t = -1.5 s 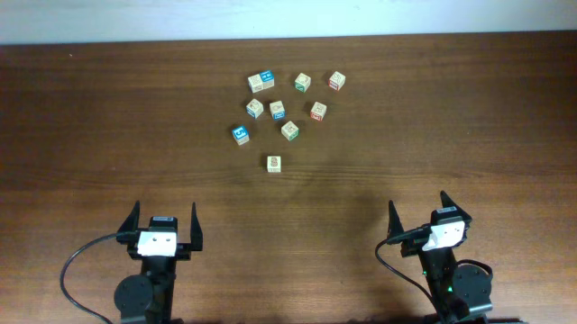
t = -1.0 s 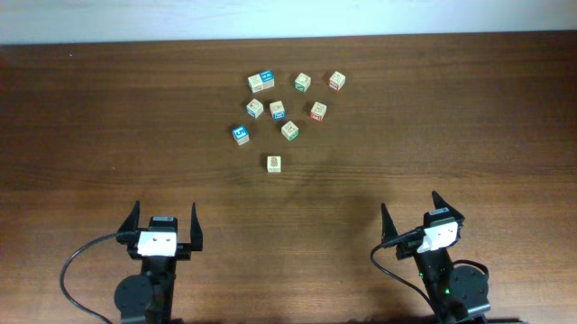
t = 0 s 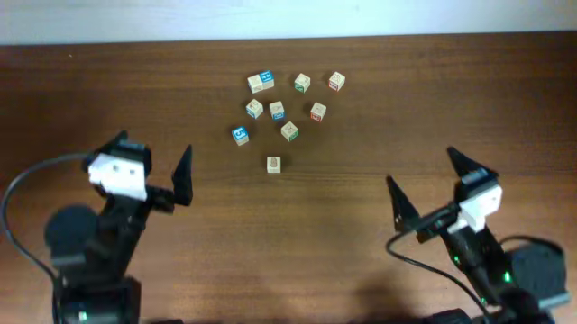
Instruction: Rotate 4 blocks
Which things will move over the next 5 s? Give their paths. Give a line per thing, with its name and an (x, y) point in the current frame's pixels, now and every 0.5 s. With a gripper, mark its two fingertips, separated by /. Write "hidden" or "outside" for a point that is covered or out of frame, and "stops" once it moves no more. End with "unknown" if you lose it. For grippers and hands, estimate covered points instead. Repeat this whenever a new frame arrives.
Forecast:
wooden block with green letter: (289, 131) hidden hidden hidden (289, 160) (289, 160) (289, 160) (286, 162) stops
wooden block with red letter: (318, 111) hidden hidden hidden hidden (317, 112) (324, 133) (309, 159) (303, 165) stops
robot's left gripper: (124, 137)/(184, 149) (169, 125)/(213, 130) (137, 154)/(180, 142) stops
robot's right gripper: (389, 178)/(444, 150) (306, 121)/(340, 107) (276, 131)/(299, 118) (296, 146)/(302, 146) (281, 160)/(296, 161) (312, 98)/(334, 105) (315, 129)/(325, 130) (301, 157)/(312, 157) (270, 104)/(296, 99) (271, 111)/(281, 107) (319, 132)/(330, 128)

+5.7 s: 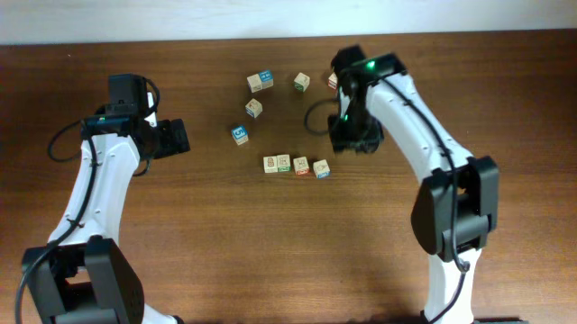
wooden block with yellow face: (270, 165) (270, 165) (266, 165) (255, 165) (245, 165) (243, 165) (242, 165) (242, 167) (242, 167) (247, 169) (261, 170)
wooden block with green letter: (283, 163) (283, 163) (279, 163) (269, 164) (258, 165) (256, 166) (256, 166) (255, 168) (256, 168) (259, 169) (273, 170)
wooden block with red letter: (301, 166) (301, 166) (296, 166) (284, 168) (271, 170) (269, 170) (269, 170) (269, 170) (269, 170) (271, 172) (286, 172)
wooden block with blue letter: (321, 168) (319, 166) (313, 165) (299, 167) (285, 169) (282, 169) (282, 169) (282, 169) (282, 169) hidden (307, 169)
robot's right gripper: (335, 151)/(354, 149) (321, 183)/(321, 183) (338, 160)/(340, 160) (324, 173)/(327, 173) (296, 168)/(298, 169) (250, 133)/(254, 132) (248, 143)/(250, 142) (246, 154)/(248, 154) (236, 146)/(241, 144) (228, 163)/(233, 161) (238, 162)/(250, 159)

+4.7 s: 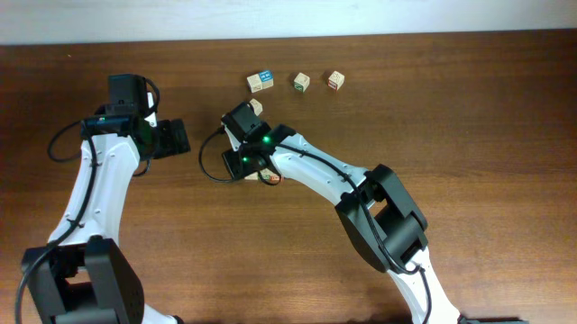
wooden block with yellow face: (252, 171) (267, 170) stops
wooden block with green letter: (264, 171) (279, 170) stops
wooden block with red letter: (275, 173) (293, 171) stops
robot's left gripper: (137, 153)/(180, 142) (137, 153)/(180, 142) (137, 153)/(180, 142) (137, 153)/(180, 142) (137, 153)/(181, 142) (127, 156)/(172, 147) (211, 145)/(220, 143) (259, 159)/(259, 159) (258, 164)/(258, 164) (263, 167)/(263, 167) (262, 167)/(262, 167)
robot's right gripper: (231, 167)/(236, 165) (257, 143)/(274, 140) (305, 154)/(305, 154) (303, 159)/(303, 159) (321, 133)/(321, 133) (367, 131)/(368, 131) (329, 162)/(331, 163) (324, 166)/(324, 166) (320, 173)/(320, 173) (319, 172)/(319, 172) (314, 170)/(314, 170)

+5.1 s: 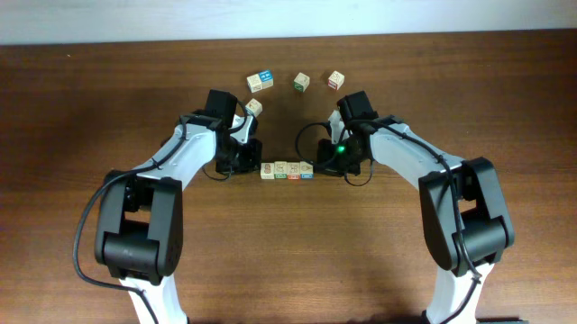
wooden block with blue letter: (307, 170) (315, 169) (341, 182) (323, 173) (313, 168) stops
robot's right gripper: (314, 170)/(314, 170) (308, 161)/(308, 161) (355, 182)/(356, 182) (318, 175)/(318, 175) (331, 160)/(331, 160) (319, 175)/(319, 175) (290, 145)/(290, 145) (282, 159)/(282, 159) (297, 151)/(297, 151) (293, 160)/(293, 160) (293, 161)/(294, 161)

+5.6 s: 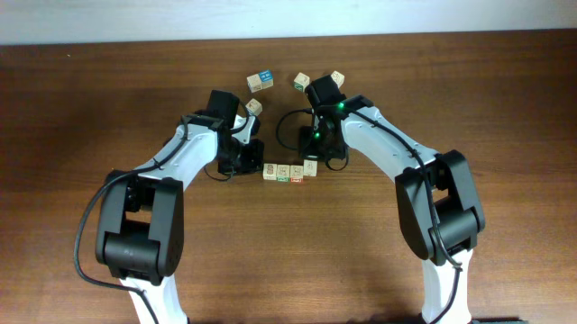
wooden block with yellow face: (270, 171) (270, 171) (270, 171) (270, 171) (268, 171) (263, 171) (258, 170) (255, 171) (254, 173) (271, 176) (282, 176)
wooden block with green letter: (283, 173) (283, 173) (283, 173) (282, 172) (281, 171) (276, 170) (270, 169) (267, 169) (264, 169) (281, 170) (304, 167)
wooden block with red letter: (297, 174) (297, 174) (297, 174) (296, 173) (294, 171) (289, 169) (282, 168) (279, 167) (275, 166) (273, 168) (377, 172)
wooden block with blue letter: (310, 168) (310, 171) (310, 173) (309, 172) (307, 169) (302, 167) (295, 164) (291, 163) (287, 161) hidden (288, 211)
robot's left gripper: (264, 168)/(264, 168) (264, 168)/(264, 168) (263, 168)/(263, 168) (263, 169)/(263, 169) (262, 169)/(262, 169) (259, 169)/(259, 169) (255, 168)/(255, 168) (251, 168)/(251, 168) (247, 169)/(247, 169) (261, 171)/(261, 171) (258, 156)/(258, 156)
robot's right gripper: (307, 156)/(307, 156) (306, 160)/(306, 160) (330, 154)/(330, 154) (320, 172)/(320, 172) (314, 172)/(315, 172) (310, 168)/(310, 168) (304, 162)/(304, 162) (298, 160)/(298, 160) (288, 155)/(289, 155) (258, 160)/(258, 160) (301, 140)/(315, 140)

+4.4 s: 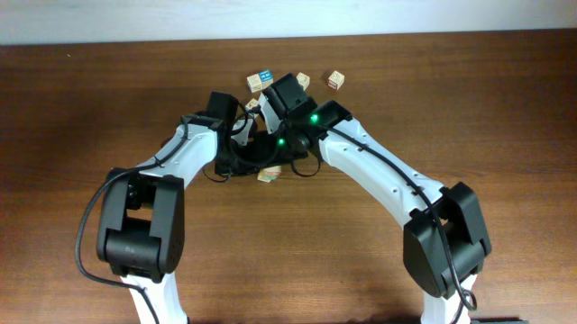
wooden block with yellow face: (265, 176) (282, 176) (282, 176) (282, 177) (281, 177) (281, 175) (281, 175) (280, 175) stops
wooden block with green letter: (270, 172) (304, 167) (304, 167) (304, 167) hidden (304, 167) (304, 167) (293, 170) (288, 171) (288, 171) (289, 176)
wooden block with red letter: (273, 168) hidden (377, 172) (377, 172) hidden hidden (377, 172) hidden hidden hidden hidden
robot's left gripper: (259, 170)/(259, 170) (261, 167)/(261, 167) (225, 115)/(265, 121) (199, 141)/(238, 132) (186, 141)/(227, 132) stops
robot's right gripper: (257, 158)/(258, 158) (284, 151)/(289, 150) (310, 145)/(339, 142) (275, 176)/(291, 175) (274, 174)/(291, 176) (271, 164)/(297, 161) (321, 152)/(329, 152) (300, 167)/(306, 167) (300, 174)/(306, 173) (290, 159)/(295, 158) (286, 163)/(291, 161)

